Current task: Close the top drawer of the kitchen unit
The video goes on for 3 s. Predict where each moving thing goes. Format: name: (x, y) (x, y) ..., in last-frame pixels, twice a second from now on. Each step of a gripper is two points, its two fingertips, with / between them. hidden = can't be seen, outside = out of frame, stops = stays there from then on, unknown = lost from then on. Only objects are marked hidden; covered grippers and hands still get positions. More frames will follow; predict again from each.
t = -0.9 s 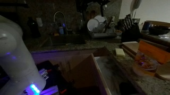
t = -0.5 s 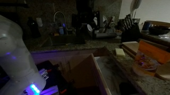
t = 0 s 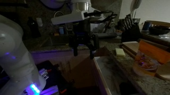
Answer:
black two-finger robot gripper: (76, 56)/(92, 59) (72, 66)/(87, 73) (75, 70)/(88, 77) (79, 73)/(90, 81) (80, 76)/(90, 84) (85, 77)/(93, 84) (87, 77)/(95, 84)

